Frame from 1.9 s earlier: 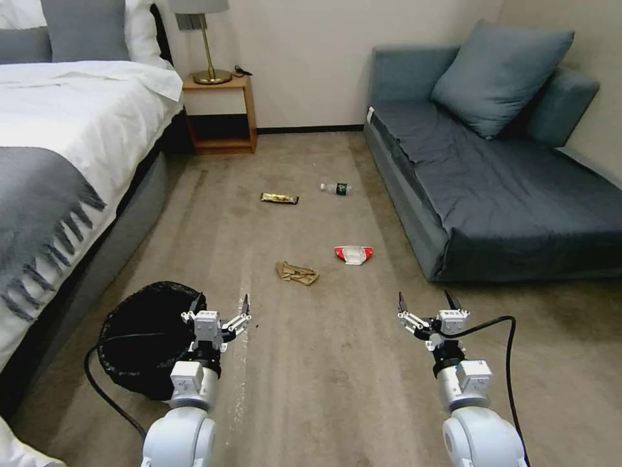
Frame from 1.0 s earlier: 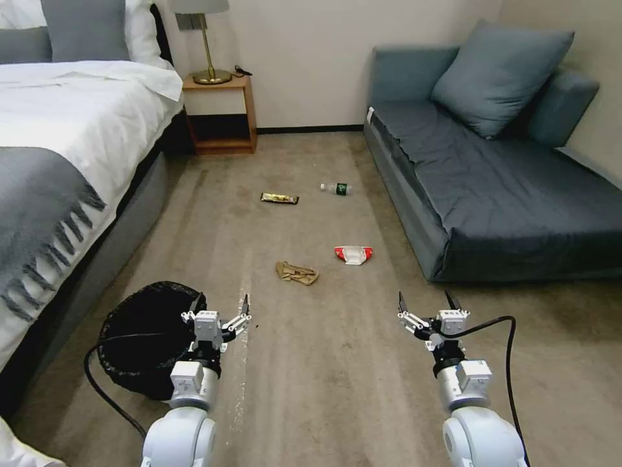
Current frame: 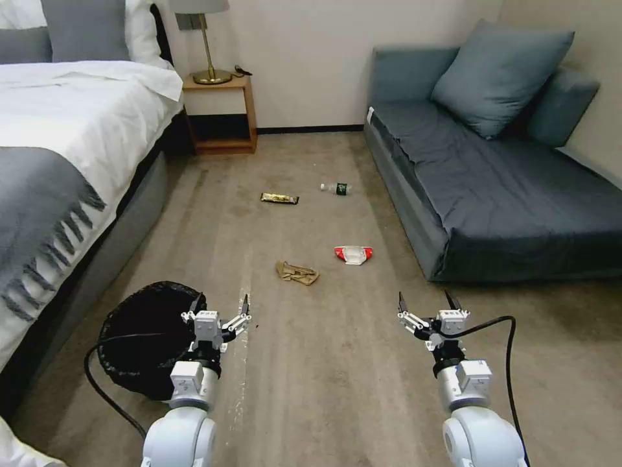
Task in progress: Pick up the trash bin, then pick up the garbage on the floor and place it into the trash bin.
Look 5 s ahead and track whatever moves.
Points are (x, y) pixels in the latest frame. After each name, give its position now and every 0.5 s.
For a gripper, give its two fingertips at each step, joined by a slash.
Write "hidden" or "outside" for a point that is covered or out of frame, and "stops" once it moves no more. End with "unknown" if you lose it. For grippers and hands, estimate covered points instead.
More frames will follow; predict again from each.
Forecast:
trash bin with black liner: (157, 342) (157, 342) (157, 342) (157, 342) (157, 342) (157, 342) (158, 342) (158, 340) (152, 332) (142, 323) (135, 315)
robot's left gripper: (203, 295)/(247, 297) (147, 293)/(195, 282) (84, 299)/(136, 277) (78, 316)/(128, 294) (55, 379)/(106, 348) (82, 372)/(127, 342) (100, 370)/(136, 343) (119, 360)/(132, 350) (116, 348)/(118, 346) (91, 328)/(93, 327) (78, 320)/(80, 319)
robot's right gripper: (446, 292)/(401, 294) (450, 303)/(405, 300) (438, 315)/(395, 310) (442, 307)/(399, 301) (443, 300)/(401, 293) (442, 297)/(401, 290) (445, 296)/(404, 288) (444, 296)/(403, 287) (444, 295)/(403, 286) (442, 295)/(401, 285) (433, 301)/(393, 292)

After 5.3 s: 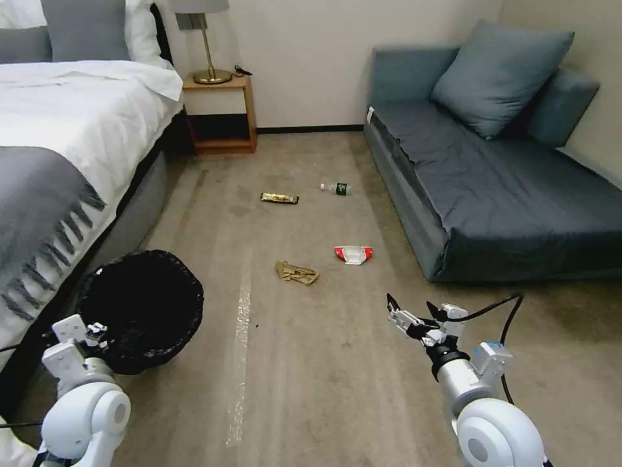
crumpled brown paper: (296, 273) (296, 273) (296, 273) (296, 274) (296, 277) (295, 282) (295, 290) (294, 304) (294, 320) (293, 340) (292, 362)
red and white wrapper: (354, 255) (354, 255) (354, 255) (354, 255) (354, 258) (354, 262) (355, 269) (357, 281) (359, 296) (361, 313) (363, 331)
gold snack wrapper: (280, 198) (280, 198) (280, 198) (280, 199) (279, 201) (278, 204) (278, 208) (277, 215) (276, 224) (274, 234) (272, 245)
robot's right gripper: (428, 304)/(389, 296) (414, 307)/(375, 304) (413, 307)/(374, 306) (413, 306)/(375, 305) (413, 307)/(374, 306) (412, 308)/(374, 307) (411, 309)/(373, 309) (409, 311)/(372, 310) (409, 311)/(371, 311) stops

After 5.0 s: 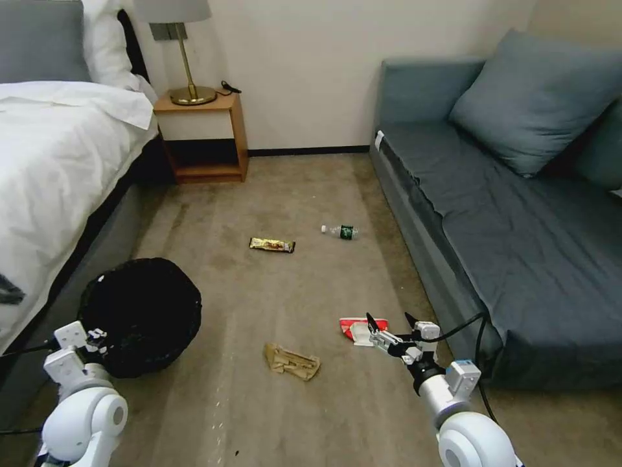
crumpled brown paper: (292, 362) (292, 377) (292, 377) (292, 377) (292, 377) (291, 376) (288, 368) (273, 329) (258, 291) (184, 276) (163, 292)
robot's left gripper: (87, 324)/(88, 324) (87, 325)/(88, 324) (86, 326)/(88, 325) (86, 327)/(88, 326) (88, 327)/(90, 326) (85, 332)/(86, 331) (88, 332)/(90, 332) (87, 333)/(89, 332) (90, 335)/(91, 334) (91, 327)/(92, 326) (99, 329)/(101, 328)
robot's right gripper: (406, 315)/(369, 315) (405, 317)/(368, 318) (402, 271)/(369, 284) (322, 313)/(302, 343) (304, 354)/(287, 389) (305, 362)/(294, 393) (300, 370)/(296, 382) (300, 372)/(300, 372) (285, 315)/(285, 315) (193, 278)/(193, 278) (174, 307)/(174, 307)

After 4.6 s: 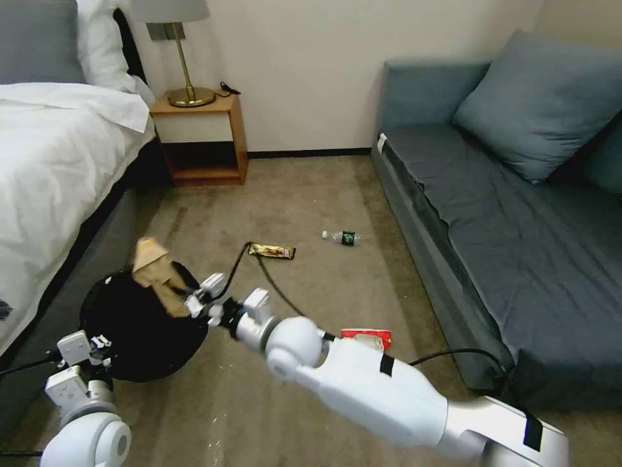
trash bin with black liner: (144, 322) (152, 323) (155, 319) (155, 316) (157, 315) (157, 318) (157, 321) (155, 323) (154, 324) (153, 326) (163, 328)
crumpled brown paper: (161, 276) (163, 296) (167, 311) (166, 325) (168, 330) (167, 334) (167, 337) (165, 339) (163, 341) (162, 341) (172, 343)
red and white wrapper: (366, 342) (366, 342) (366, 342) (366, 342) (366, 342) (366, 342) (370, 341) (375, 345) (373, 343) (329, 315) (233, 302)
robot's left gripper: (91, 326)/(92, 325) (100, 330)/(102, 329) (104, 325)/(106, 325) (104, 323)/(105, 322) (107, 320)/(109, 319) (107, 324)/(108, 323) (105, 328)/(107, 327) (105, 329)/(107, 328) (103, 330)/(105, 330) (103, 332)/(104, 332) (114, 335)/(116, 334)
robot's right gripper: (173, 290)/(173, 291) (179, 307)/(179, 307) (189, 303)/(172, 317) (225, 296)/(192, 325) (322, 301)/(301, 328) (356, 315)/(336, 338) (372, 328)/(354, 347) (367, 335)/(360, 343) (361, 337)/(361, 337) (309, 306)/(309, 306) (219, 293)/(219, 293)

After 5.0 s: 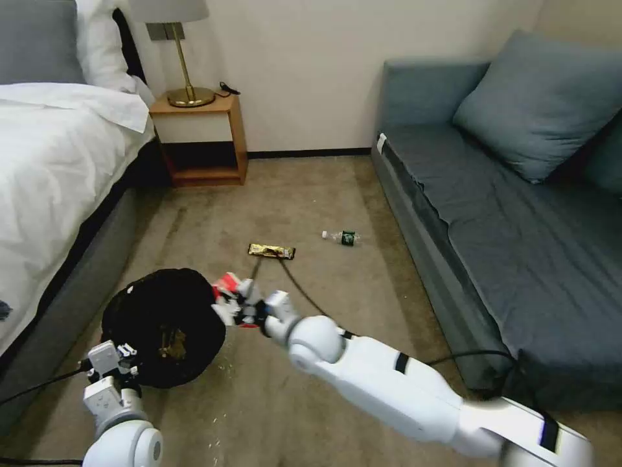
trash bin with black liner: (163, 328) (162, 328) (166, 327) (165, 328) (157, 329) (152, 330) (150, 330) (148, 331) (147, 331) (144, 326) (142, 326)
crumpled brown paper: (172, 343) (171, 343) (174, 342) (173, 342) (165, 343) (157, 343) (155, 343) (153, 344) (153, 344) (150, 340) (148, 340)
red and white wrapper: (233, 302) (168, 302) (173, 313) (188, 334) (183, 333) (176, 333) (175, 332) (174, 332) (172, 332) (169, 328) (166, 327)
gold snack wrapper: (271, 251) (271, 251) (271, 251) (271, 251) (271, 251) (271, 251) (271, 251) (271, 251) (271, 252) (270, 258) (269, 267)
robot's left gripper: (114, 335)/(116, 334) (114, 336)/(115, 335) (116, 334)/(117, 333) (116, 334)/(117, 334) (107, 336)/(108, 335) (101, 336)/(103, 335) (98, 334)/(100, 333) (97, 333)/(99, 333) (96, 336)/(97, 336) (94, 332)/(96, 331) (90, 332)/(92, 331)
robot's right gripper: (219, 293)/(219, 293) (156, 291)/(156, 291) (162, 307)/(162, 308) (174, 303)/(165, 309) (205, 275)/(172, 291) (291, 263)/(257, 271) (343, 281)/(312, 284) (348, 287)/(317, 291) (342, 282)/(311, 287) (346, 271)/(315, 276) (341, 270)/(311, 276)

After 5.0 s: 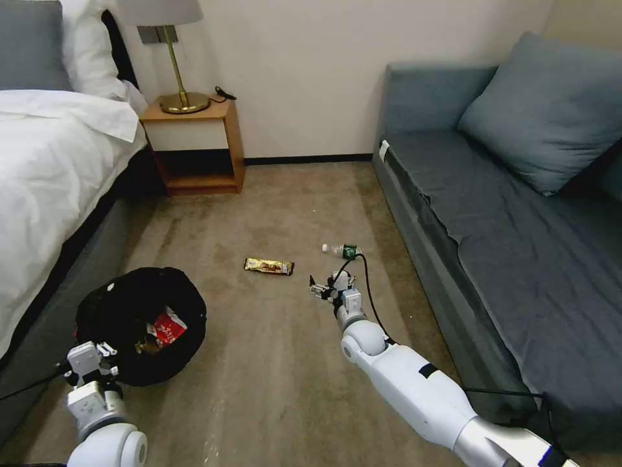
trash bin with black liner: (142, 326) (143, 325) (142, 326) (141, 328) (141, 328) (140, 326) (140, 325) (133, 326) (132, 330) (131, 334) (131, 336)
gold snack wrapper: (269, 267) (267, 279) (266, 293) (264, 311) (262, 332) (259, 353) (257, 374) stops
robot's left gripper: (90, 332)/(92, 331) (92, 330)/(93, 329) (91, 332)/(93, 331) (90, 333)/(91, 332) (89, 333)/(90, 333) (88, 331)/(90, 331) (88, 331)/(90, 330) (76, 333)/(78, 333) (76, 339)/(77, 338) (73, 341)/(75, 340) (74, 344)/(76, 343)
robot's right gripper: (341, 270)/(311, 276) (341, 266)/(311, 272) (341, 269)/(310, 275) (339, 270)/(308, 276) (341, 274)/(309, 281) (339, 276)/(308, 283) (333, 275)/(302, 283) (283, 302)/(257, 321) (264, 348)/(243, 376) (272, 359)/(253, 388) (275, 365)/(261, 387)

